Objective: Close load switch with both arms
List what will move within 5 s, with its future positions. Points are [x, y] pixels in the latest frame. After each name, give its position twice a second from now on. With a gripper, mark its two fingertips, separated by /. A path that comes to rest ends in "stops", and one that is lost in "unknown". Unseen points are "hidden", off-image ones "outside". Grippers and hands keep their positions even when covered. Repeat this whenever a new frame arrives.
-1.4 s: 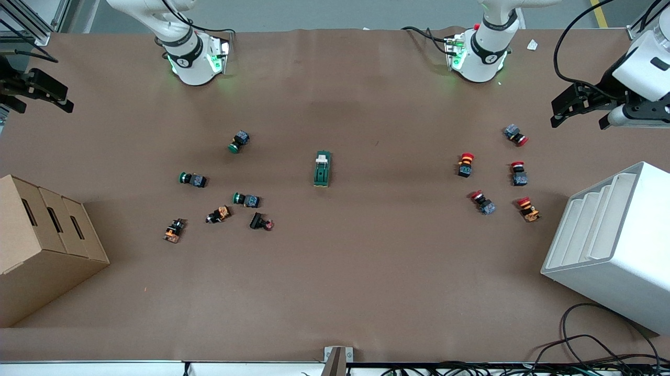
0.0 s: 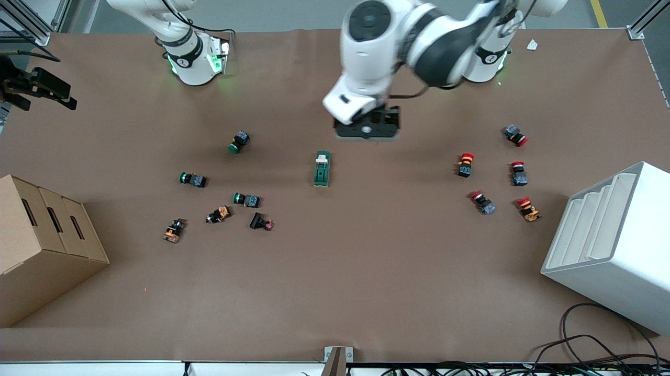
robot's left gripper: [348, 134]/[383, 135] [313, 139]/[342, 132] [313, 142]/[339, 138] [313, 146]/[338, 145] [313, 150]/[338, 151] [310, 154]/[335, 155] [311, 158]/[336, 160] stops
robot's right gripper: [32, 107]/[75, 106] [45, 120]/[86, 119] [54, 142]/[94, 142] [103, 146]/[138, 151] [183, 158]/[213, 169] [251, 166]/[276, 179] [296, 159]/[318, 174] [314, 151]/[335, 165] [325, 152]/[344, 167] [328, 154]/[347, 169] [326, 157]/[346, 173]

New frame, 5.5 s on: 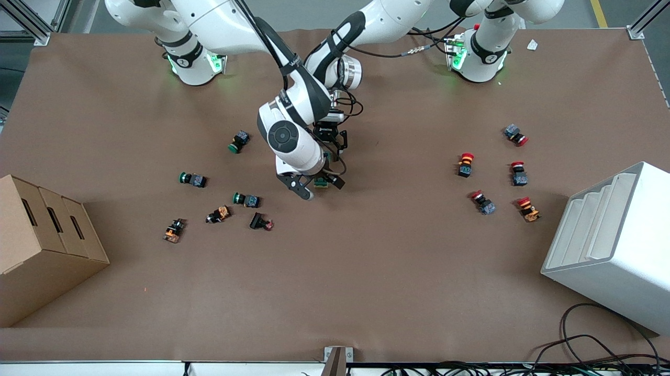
robot's left gripper: [312, 159]/[337, 161] [311, 160]/[336, 162] [311, 160]/[336, 162] [311, 161]/[336, 163] [309, 162]/[334, 164] [302, 167]/[329, 165] [305, 176]/[334, 171] [339, 197]/[374, 192] [411, 213]/[450, 206] [482, 207]/[528, 204] [525, 169]/[573, 164]
robot's right gripper: [319, 168]/[339, 183] [319, 170]/[339, 185] [321, 174]/[341, 190] [318, 176]/[339, 191] [266, 203]/[291, 214] [200, 219]/[230, 221] [129, 218]/[163, 219] [83, 203]/[119, 201] [61, 190]/[99, 189] [61, 190]/[99, 188] [58, 185]/[96, 183]

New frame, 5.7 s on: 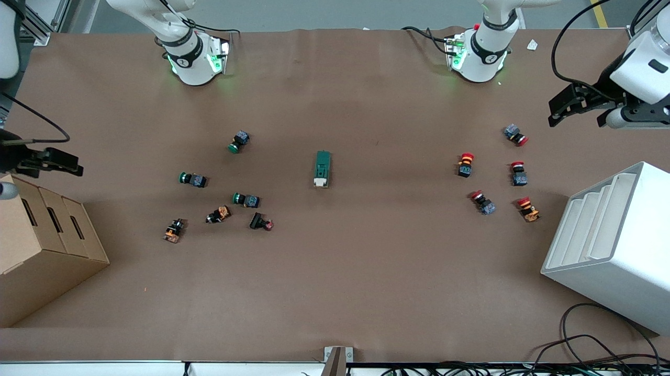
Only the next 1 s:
robot's right gripper: [39, 174]/[80, 172] [39, 159]/[79, 157] [23, 141]/[66, 139]

